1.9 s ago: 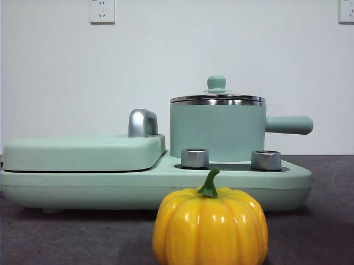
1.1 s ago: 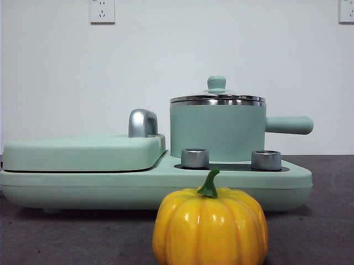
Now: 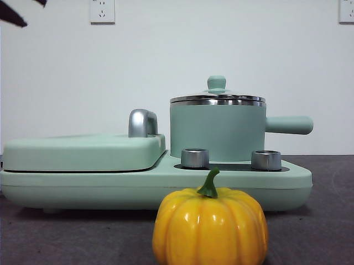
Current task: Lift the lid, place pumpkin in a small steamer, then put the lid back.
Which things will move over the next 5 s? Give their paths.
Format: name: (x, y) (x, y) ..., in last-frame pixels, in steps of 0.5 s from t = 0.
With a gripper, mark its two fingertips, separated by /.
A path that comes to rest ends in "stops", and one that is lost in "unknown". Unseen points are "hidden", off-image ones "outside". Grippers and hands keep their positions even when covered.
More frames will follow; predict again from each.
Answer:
glass lid with green knob: (217, 94) (217, 94) (217, 94) (217, 94) (217, 94) (218, 94) (219, 89) (197, 82) (149, 76) (113, 76) (102, 77)
left gripper: (27, 25)/(44, 7) (38, 42)/(68, 0) (98, 27)/(128, 4) (157, 51)/(194, 24) (187, 81)/(231, 62) (202, 92)/(231, 85) (211, 82)/(227, 80) (189, 72)/(206, 71) (142, 67)/(158, 66) (107, 66)/(122, 66) (96, 67)/(111, 67)
right gripper: outside outside outside outside outside outside outside outside (149, 67)/(231, 120) (149, 156)/(236, 172) (157, 256)/(257, 232)

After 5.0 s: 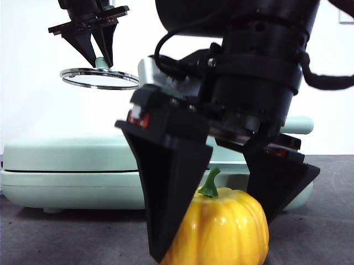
glass lid with green knob: (101, 77) (99, 77) (99, 77) (99, 77) (99, 77) (99, 77) (102, 76) (136, 72) (187, 71) (217, 77) (218, 89)
yellow pumpkin: (210, 227) (191, 158) (213, 80) (212, 107) hidden hidden hidden hidden hidden hidden hidden
left gripper: (95, 67)/(111, 67) (93, 67)/(109, 67) (94, 67)/(109, 67) (94, 67)/(110, 67) (94, 67)/(110, 67) (94, 67)/(110, 67) (96, 67)/(112, 67) (128, 61)/(145, 60) (177, 60)/(196, 58) (206, 67)/(225, 64) (209, 82)/(226, 79)
right gripper: (157, 261)/(258, 234) (149, 169)/(235, 156) (186, 86)/(240, 90) (191, 113)/(233, 117) (190, 133)/(231, 135) (185, 125)/(236, 128) outside outside outside outside outside

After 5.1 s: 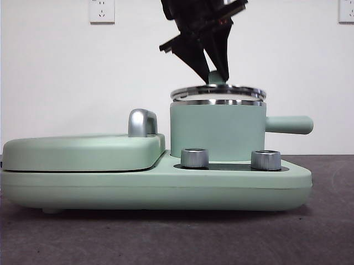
left gripper: (209, 84)/(227, 82) (210, 89)/(227, 87) (196, 90)/(235, 77) outside outside outside outside outside outside outside outside

